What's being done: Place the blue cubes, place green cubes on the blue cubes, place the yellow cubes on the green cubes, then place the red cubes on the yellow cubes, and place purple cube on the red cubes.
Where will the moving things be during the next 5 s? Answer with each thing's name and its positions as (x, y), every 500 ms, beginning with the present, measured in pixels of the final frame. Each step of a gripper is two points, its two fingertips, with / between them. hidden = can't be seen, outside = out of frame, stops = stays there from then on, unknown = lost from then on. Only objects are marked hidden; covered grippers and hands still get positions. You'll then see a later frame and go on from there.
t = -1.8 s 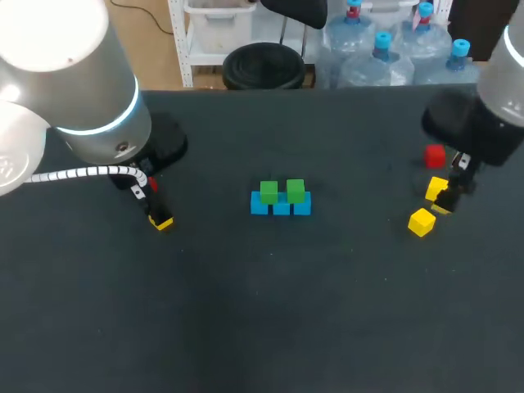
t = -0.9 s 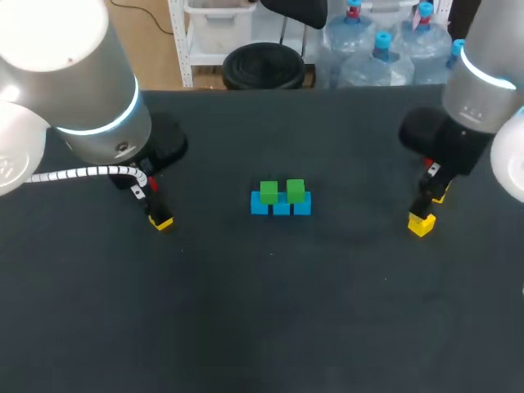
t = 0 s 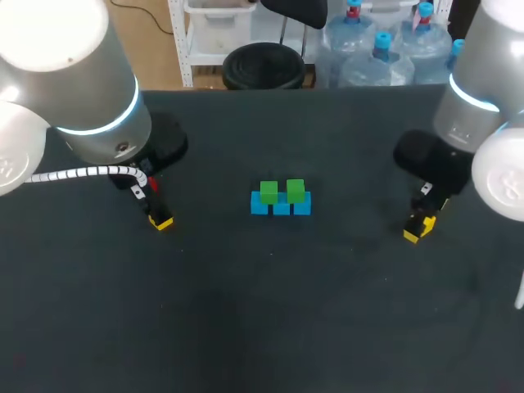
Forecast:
yellow cube: (422, 222) (422, 222) (421, 223) (402, 204) (382, 186) (356, 177) (333, 174) (314, 177) (297, 176) (290, 176) (285, 180)
robot's right gripper: (413, 239)/(436, 209) (410, 234)/(433, 207) (417, 225)/(425, 216) (408, 214)/(413, 202) (383, 190)/(381, 177) (357, 180)/(353, 167) (332, 177)/(328, 166) (317, 182)/(313, 171) (297, 180)/(294, 169) (288, 179)/(287, 168) (284, 184)/(282, 173)

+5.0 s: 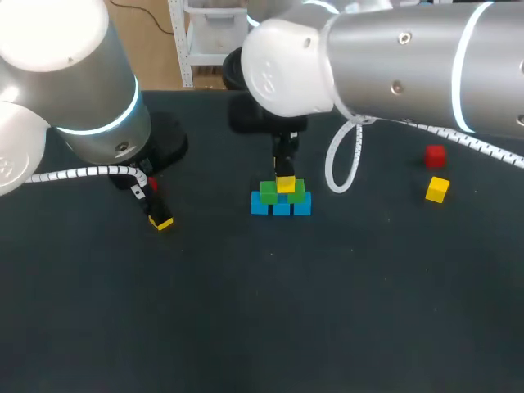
robot's right gripper: (284, 184)/(282, 173) (279, 182)/(277, 171) (279, 183)/(277, 172) (279, 183)/(277, 172) (280, 185)/(279, 174) (281, 186)/(279, 175) (281, 191)/(277, 175) (282, 189)/(276, 157) (324, 161)/(319, 128) (334, 165)/(324, 129) (317, 165)/(307, 131)

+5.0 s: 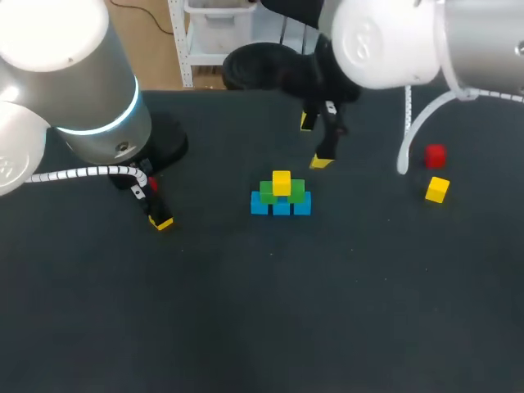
robot's right gripper: (317, 165)/(307, 131) (295, 186)/(288, 151) (290, 198)/(284, 163) (285, 197)/(279, 164) (284, 195)/(279, 166) (284, 191)/(280, 170) (283, 189)/(280, 173) (283, 188)/(280, 174) (283, 188)/(280, 174) (283, 187)/(281, 175) (284, 196)/(279, 167)

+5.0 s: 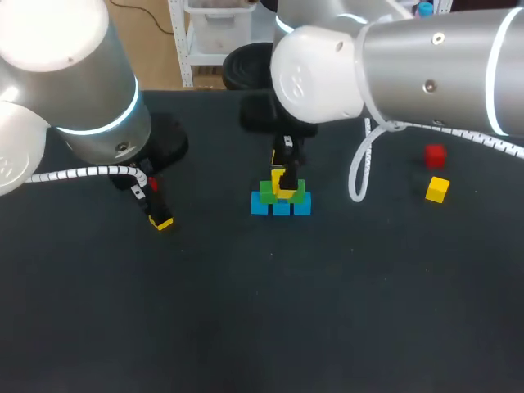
robot's right gripper: (284, 196)/(279, 167) (285, 192)/(279, 159) (282, 195)/(274, 162) (275, 187)/(271, 169) (275, 183)/(272, 170) (278, 190)/(272, 166) (282, 190)/(278, 169) (286, 190)/(283, 175) (286, 189)/(284, 177) (289, 199)/(282, 170) (281, 203)/(270, 171)

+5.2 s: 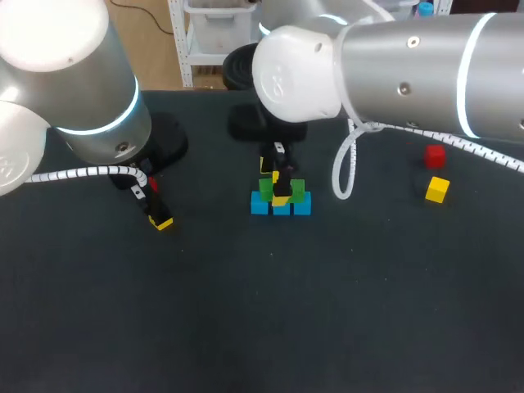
robot's right gripper: (278, 204)/(267, 173) (275, 204)/(264, 174) (275, 203)/(266, 176) (274, 197)/(269, 182) (274, 198)/(270, 184) (276, 199)/(268, 170) (286, 184)/(281, 153) (314, 184)/(314, 151) (342, 187)/(345, 154) (377, 191)/(374, 155) (408, 195)/(413, 160)

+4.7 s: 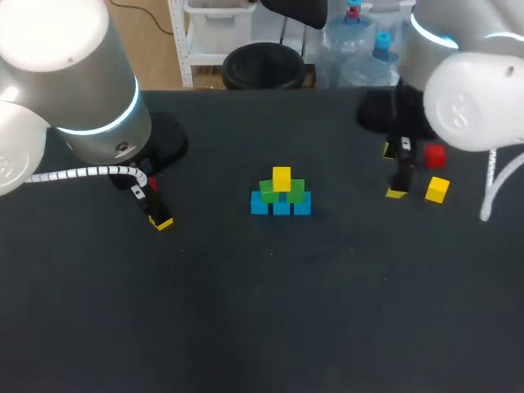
yellow cube: (437, 190) (437, 190) (437, 190) (437, 190) (437, 190) (435, 192) (414, 187) (372, 172) (346, 172) (329, 172) (312, 171)
robot's right gripper: (392, 194)/(389, 158) (414, 197)/(421, 162) (442, 207)/(447, 171) (442, 215)/(449, 179) (438, 211)/(447, 181) (439, 200)/(443, 189) (423, 193)/(425, 180) (379, 178)/(378, 165) (353, 178)/(352, 165) (327, 178)/(326, 166) (318, 177)/(317, 164)

